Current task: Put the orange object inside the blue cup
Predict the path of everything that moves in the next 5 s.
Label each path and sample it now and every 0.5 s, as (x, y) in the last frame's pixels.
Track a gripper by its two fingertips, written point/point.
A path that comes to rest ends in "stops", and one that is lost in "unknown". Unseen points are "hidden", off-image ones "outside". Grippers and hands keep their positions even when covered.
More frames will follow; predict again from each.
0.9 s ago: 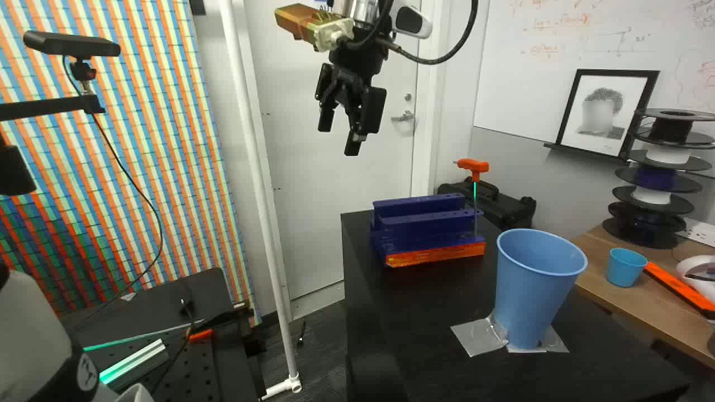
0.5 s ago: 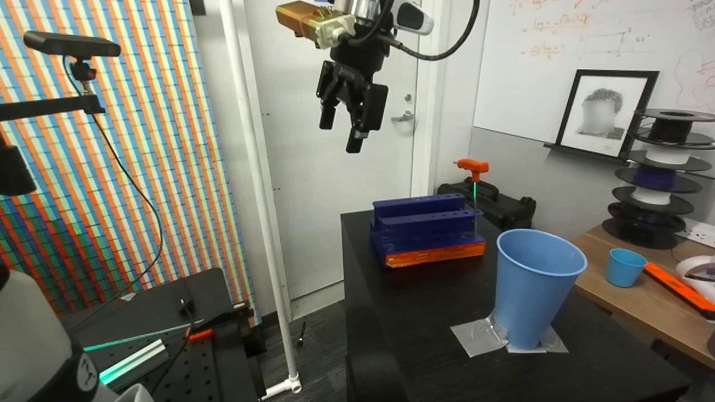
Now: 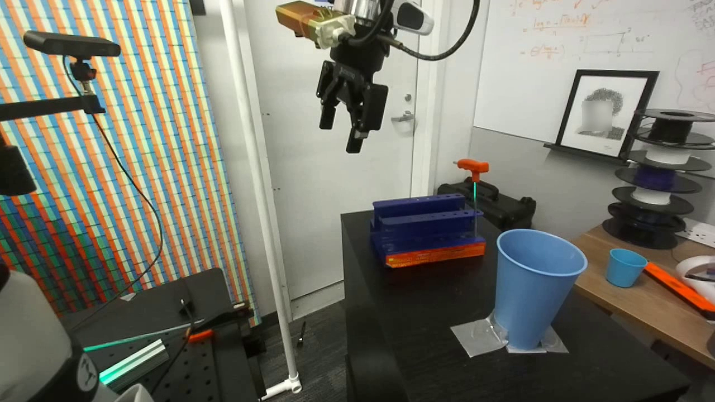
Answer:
gripper: (352, 153)/(326, 132) (352, 153)/(326, 132) (352, 153)/(326, 132) (352, 154)/(326, 133) (408, 120)/(364, 113) (472, 115)/(417, 112) (498, 157)/(445, 150) (498, 168)/(448, 159) (493, 179)/(461, 174) (485, 176)/(474, 174) (484, 170)/(473, 169)

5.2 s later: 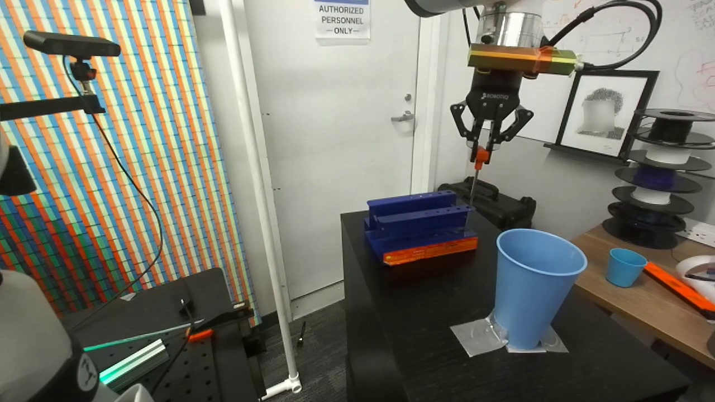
orange T-handle hex key: (477, 175) (477, 150) (486, 113) (522, 102) (523, 127) (518, 117) (514, 140) (510, 187) (507, 233) (500, 249) (500, 248)
gripper: (484, 165)/(473, 164) (484, 141)/(472, 140) (491, 97)/(479, 98) (534, 85)/(518, 87) (538, 121)/(522, 120) (523, 105)/(508, 104) (527, 96)/(512, 96) (546, 155)/(531, 150) (556, 169)/(523, 155) (521, 68)/(472, 54) (483, 62)/(448, 44)

